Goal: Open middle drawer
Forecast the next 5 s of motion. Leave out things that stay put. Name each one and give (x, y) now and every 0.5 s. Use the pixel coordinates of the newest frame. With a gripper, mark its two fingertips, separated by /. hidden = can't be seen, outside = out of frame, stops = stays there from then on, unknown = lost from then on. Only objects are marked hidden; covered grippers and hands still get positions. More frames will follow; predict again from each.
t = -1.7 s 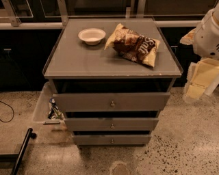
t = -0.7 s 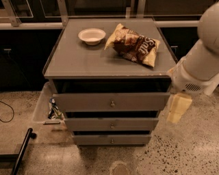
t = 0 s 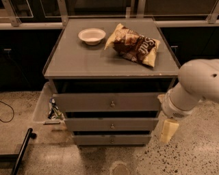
robot gripper: (158, 97)/(163, 144) (156, 106)/(163, 150) (151, 112)/(160, 155) (145, 118)/(154, 158) (140, 120)/(150, 160) (137, 122)/(147, 160) (135, 121)/(144, 157) (135, 117)/(143, 152) (138, 113)/(143, 146) (141, 112)/(142, 142) (140, 112)/(141, 141)

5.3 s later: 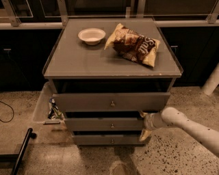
gray drawer with metal knob: (112, 109) (112, 109) (112, 109) (112, 109) (112, 111) (112, 111) (112, 111) (112, 113) stops
robot gripper: (139, 112)/(140, 140) (138, 112)/(139, 139) (136, 112)/(137, 138) (135, 113)/(135, 135) (133, 118)/(133, 128) (133, 118)/(133, 129) (133, 118)/(133, 129) (134, 120)/(134, 130) stops

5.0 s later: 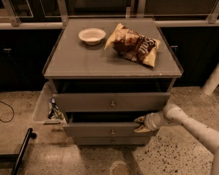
gray drawer with metal knob: (112, 113) (112, 116) (112, 117) (112, 118) (112, 118) (112, 120) (112, 121) (112, 122) (112, 123) (112, 124) (111, 126)
robot gripper: (134, 121)/(134, 131) (135, 123)/(135, 133) (136, 124)/(136, 135) (136, 125)/(136, 136) (136, 126)/(136, 137) (136, 128)/(136, 138) (137, 130)/(138, 140) (137, 131)/(138, 141) (137, 132)/(138, 142) (135, 133)/(138, 148) (135, 136)/(138, 150)

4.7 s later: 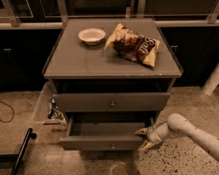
gray drawer with metal knob: (112, 124) (111, 127) (112, 128) (112, 128) (112, 130) (112, 134) (112, 137) (112, 141) stops
robot gripper: (135, 133)/(138, 150) (136, 137)/(137, 150) (136, 138)/(137, 149) (136, 138)/(137, 149) (137, 142)/(139, 153) (140, 148)/(142, 157) (142, 153)/(145, 162) (143, 158)/(145, 165) (143, 158)/(145, 165) (143, 158)/(148, 170) (140, 144)/(156, 174)

